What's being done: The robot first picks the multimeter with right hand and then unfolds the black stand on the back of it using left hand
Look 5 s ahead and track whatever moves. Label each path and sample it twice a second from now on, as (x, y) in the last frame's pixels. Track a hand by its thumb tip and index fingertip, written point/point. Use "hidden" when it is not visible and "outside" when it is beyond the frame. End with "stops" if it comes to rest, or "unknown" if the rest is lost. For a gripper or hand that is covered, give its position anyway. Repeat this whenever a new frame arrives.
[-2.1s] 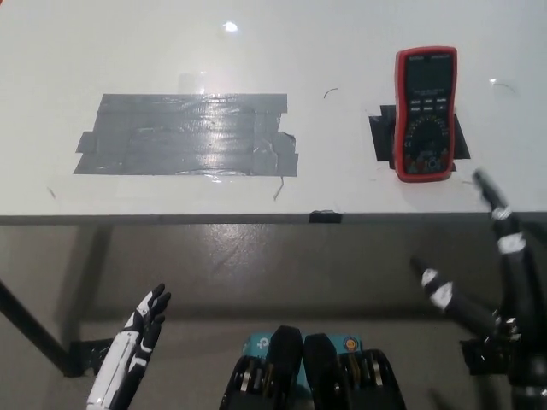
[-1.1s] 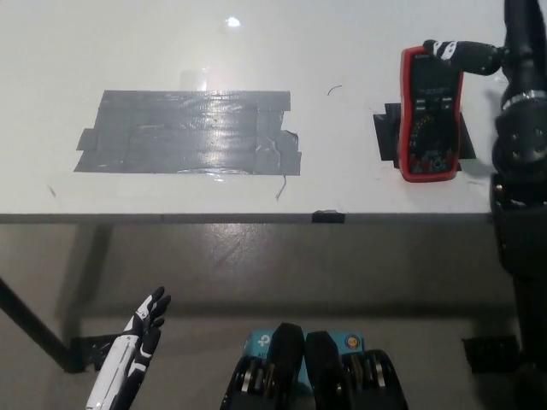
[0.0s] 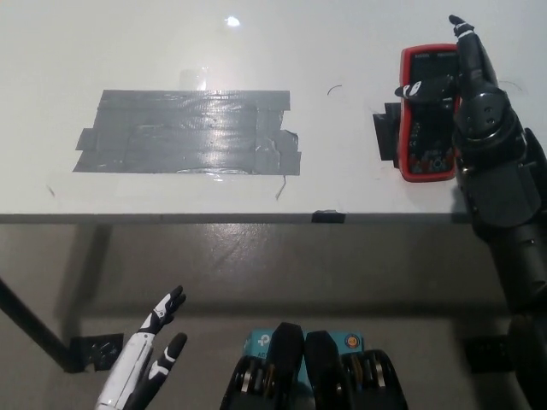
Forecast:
red and black multimeter: (431, 113) (431, 113) (433, 113) (438, 115) (437, 114) (430, 110) (424, 120) (420, 135) (411, 133) (385, 126) (354, 126)
left robot hand: (184, 334)/(182, 287) (188, 334)/(182, 286) (188, 332)/(183, 283) (188, 330)/(183, 281) (188, 326)/(183, 276) (188, 319)/(183, 269) (189, 304)/(185, 250) (190, 266)/(188, 202) (195, 207)/(194, 127) (212, 152)/(212, 63) (234, 99)/(235, 2)
right robot hand: (396, 92)/(450, 16) (394, 85)/(448, 9) (392, 87)/(445, 10) (402, 77)/(446, 28) (426, 46)/(458, 42) (450, 41)/(489, 51) (469, 60)/(501, 83) (475, 89)/(485, 106) (471, 86)/(453, 104) (448, 60)/(416, 72) (415, 35)/(382, 39)

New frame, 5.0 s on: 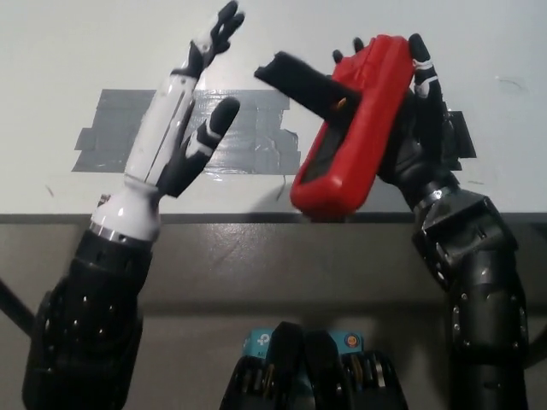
red and black multimeter: (354, 126) (363, 138) (372, 134) (381, 128) (405, 115) (431, 87) (435, 54) (434, 32) (434, 28) (445, 23) (458, 19)
left robot hand: (234, 99)/(235, 2) (247, 65)/(230, 0) (282, 115)/(293, 0) (315, 167)/(338, 1) (319, 185)/(338, 13) (325, 195)/(336, 34) (338, 211)/(344, 43) (355, 227)/(350, 56) (376, 253)/(355, 79) (370, 286)/(342, 101) (328, 335)/(295, 136)
right robot hand: (415, 35)/(382, 39) (427, 28)/(384, 25) (440, 23)/(396, 19) (454, 15)/(408, 12) (484, 6)/(435, 5) (522, 0)/(470, 0) (543, 0)/(495, 0) (545, 0)/(503, 0) (545, 0)/(504, 0) (545, 0)/(516, 0) (545, 0)/(526, 0)

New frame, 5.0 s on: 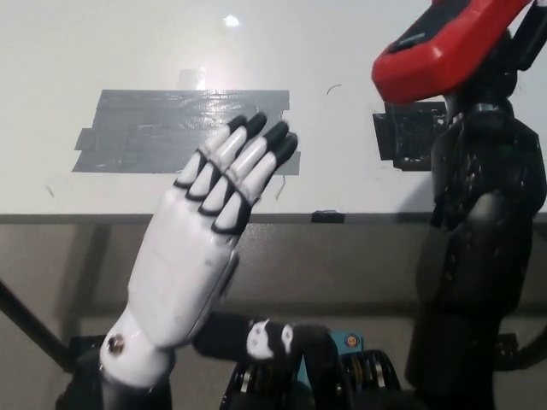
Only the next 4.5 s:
red and black multimeter: (458, 19) (466, 3) (457, 12) (456, 50) (438, 109) (433, 142) (427, 139) (423, 137) stops
left robot hand: (328, 335)/(295, 136) (306, 394)/(263, 201) (295, 408)/(262, 235) (297, 408)/(264, 239) (292, 408)/(259, 238) (288, 408)/(255, 236) (287, 408)/(254, 235) (288, 388)/(257, 219) (276, 322)/(252, 175) (231, 248)/(218, 145)
right robot hand: (545, 0)/(526, 0) (544, 0)/(530, 0) (521, 0)/(530, 0) (507, 0)/(515, 0) (470, 39)/(487, 44) (454, 63)/(501, 59) (446, 36)/(518, 20) (450, 8)/(530, 0) (453, 33)/(544, 5) (428, 121)/(530, 47)

